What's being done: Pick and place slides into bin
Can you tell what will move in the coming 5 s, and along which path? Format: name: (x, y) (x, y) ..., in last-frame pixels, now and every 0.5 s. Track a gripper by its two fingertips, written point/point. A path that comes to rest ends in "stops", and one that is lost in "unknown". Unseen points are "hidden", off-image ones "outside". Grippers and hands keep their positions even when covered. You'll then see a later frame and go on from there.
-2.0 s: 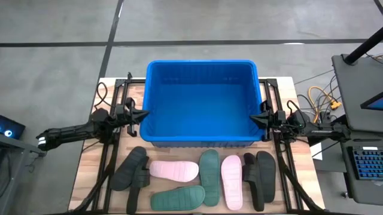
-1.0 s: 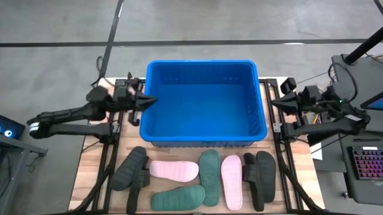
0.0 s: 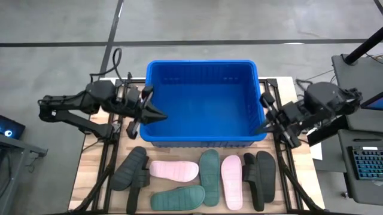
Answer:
robot's left gripper: (168, 119)/(168, 119) (160, 134)/(160, 134) (157, 138)/(157, 138) (151, 137)/(151, 137) (158, 140)/(158, 140) (178, 144)/(178, 144) (180, 145)/(180, 145) (179, 144)/(179, 144) (175, 141)/(175, 141) stops
robot's right gripper: (253, 135)/(253, 135) (244, 152)/(244, 152) (232, 169)/(232, 169) (223, 172)/(223, 172) (222, 173)/(222, 173) (244, 182)/(244, 182) (260, 184)/(260, 184) (259, 192)/(265, 188) (254, 197)/(264, 192) (256, 197)/(262, 195) (263, 202)/(265, 201)

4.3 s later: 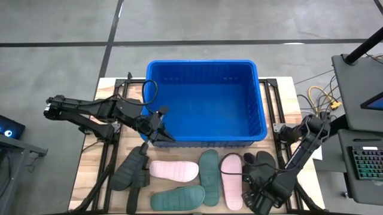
black slide sandal: (254, 181) (253, 184) (248, 169) (240, 142) (245, 105) (257, 87) (269, 76) (277, 69) (281, 61) (267, 72) (239, 60)
robot's left gripper: (175, 141)/(175, 141) (177, 141)/(177, 141) (178, 139)/(178, 139) (178, 138)/(178, 138) (179, 136)/(179, 136) (181, 135)/(181, 135) (181, 134)/(181, 134) (182, 130)/(182, 130) (183, 126)/(183, 126) stops
robot's right gripper: (254, 197)/(263, 193) (261, 201)/(262, 200) (269, 209)/(271, 208) (252, 165)/(253, 164) (254, 125)/(254, 124) (271, 104)/(271, 103) (276, 101)/(276, 100) (283, 91)/(282, 90) (279, 92)/(279, 91) (267, 97)/(266, 96) (241, 84)/(241, 84)

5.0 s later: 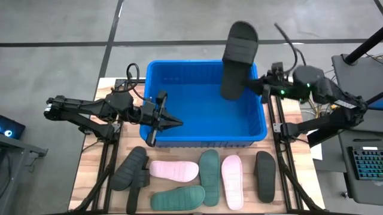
black slide sandal: (239, 60) (234, 69) (230, 78) (225, 87) (223, 93) (224, 96) (226, 96) (228, 98) (229, 99) (227, 99) (225, 100)
robot's right gripper: (241, 84)/(241, 84) (246, 84)/(247, 84) (240, 89)/(240, 89) (233, 97)/(233, 97) (228, 101)/(229, 101) (231, 102)/(232, 102) (230, 102)/(231, 102) (232, 105)/(233, 105) (232, 105)/(233, 104) (228, 107)/(229, 107) (224, 107)/(225, 107)

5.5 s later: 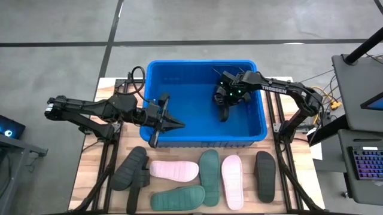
black slide sandal: (223, 101) (225, 102) (228, 103) (232, 103) (236, 104) stops
robot's left gripper: (185, 125)/(185, 125) (185, 126)/(185, 126) (185, 126)/(185, 126) (185, 126)/(185, 126) (185, 126)/(185, 126) (180, 126)/(180, 126) (166, 129)/(166, 129) (154, 152)/(154, 152) (151, 171)/(151, 171) (151, 190)/(151, 190) (144, 184)/(144, 184)
robot's right gripper: (225, 106)/(226, 106) (228, 107)/(229, 107) (228, 107)/(230, 107) (229, 108)/(234, 107) (227, 102)/(231, 101) (224, 100)/(228, 99) (216, 115)/(220, 112) (217, 123)/(220, 120) (217, 124)/(220, 120) (218, 129)/(220, 125) (219, 134)/(220, 129)

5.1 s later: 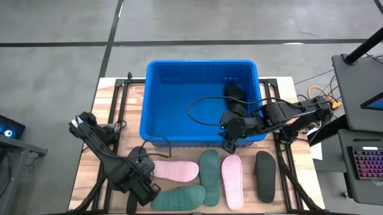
robot's left gripper: (144, 183)/(144, 183) (133, 179)/(141, 183) (135, 181)/(147, 184) (136, 181)/(148, 185) (127, 171)/(139, 176) (131, 173)/(143, 178) (134, 175)/(146, 179) (136, 177)/(148, 181) (136, 175)/(147, 179) (136, 175)/(145, 178) (140, 176)/(143, 177)

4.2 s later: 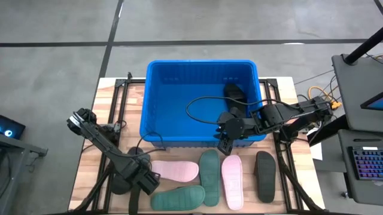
black slide sandal: (138, 185) (139, 185) (140, 185) (139, 185) (136, 185) (136, 185) (135, 185) (135, 184) (133, 187) (129, 191) (163, 158)
robot's left gripper: (135, 174)/(147, 179) (138, 175)/(143, 177) (138, 176)/(143, 178) (134, 177)/(144, 181) (126, 175)/(137, 179) (127, 173)/(138, 178) (130, 175)/(144, 179) (129, 173)/(140, 176) (130, 176)/(135, 177) (126, 174)/(131, 175) (157, 145)/(160, 146)
robot's right gripper: (214, 136)/(216, 132) (214, 136)/(215, 132) (214, 137)/(215, 132) (214, 140)/(216, 135) (214, 140)/(216, 135) (214, 140)/(216, 135) (214, 140)/(216, 135) (214, 140)/(216, 135) (214, 140)/(216, 135) (215, 141)/(217, 136) (232, 145)/(233, 141)

